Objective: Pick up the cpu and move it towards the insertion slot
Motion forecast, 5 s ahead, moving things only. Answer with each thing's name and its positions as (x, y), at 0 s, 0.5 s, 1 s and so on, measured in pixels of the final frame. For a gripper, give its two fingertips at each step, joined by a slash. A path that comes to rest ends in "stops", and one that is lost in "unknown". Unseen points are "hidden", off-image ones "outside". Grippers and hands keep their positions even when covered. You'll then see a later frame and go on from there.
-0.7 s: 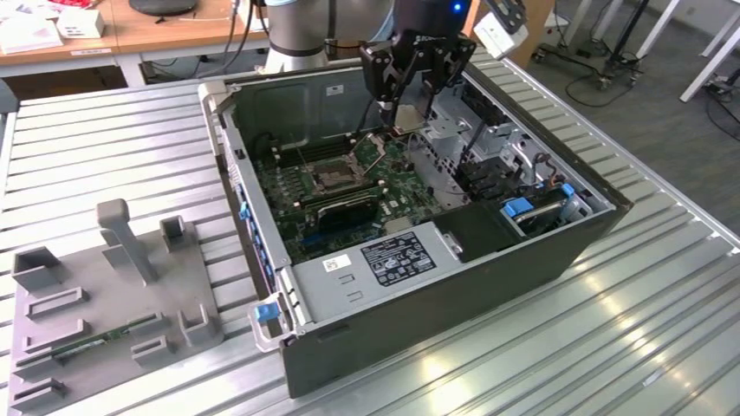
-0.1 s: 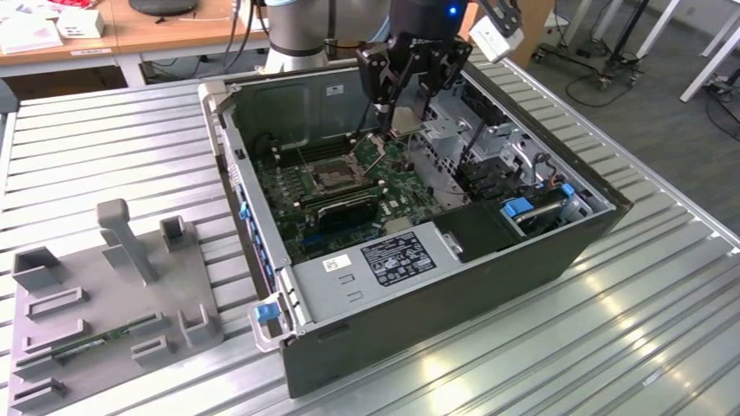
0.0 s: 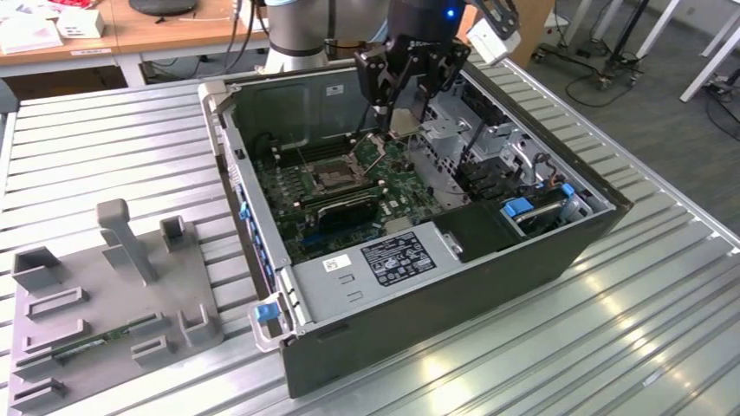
silver CPU chip: (402, 122) (399, 125) (395, 127) (390, 128) (385, 129) (379, 128) (374, 126) (368, 123) (363, 121) (357, 118) (352, 114)
gripper: (450, 171)/(424, 179) (446, 174)/(419, 182) (441, 176)/(415, 184) (436, 177)/(410, 186) (431, 177)/(405, 186) (426, 176)/(400, 184) (420, 174)/(394, 182) (415, 172)/(389, 179) (410, 168)/(384, 176) (404, 164)/(379, 171) (398, 159)/(373, 166)

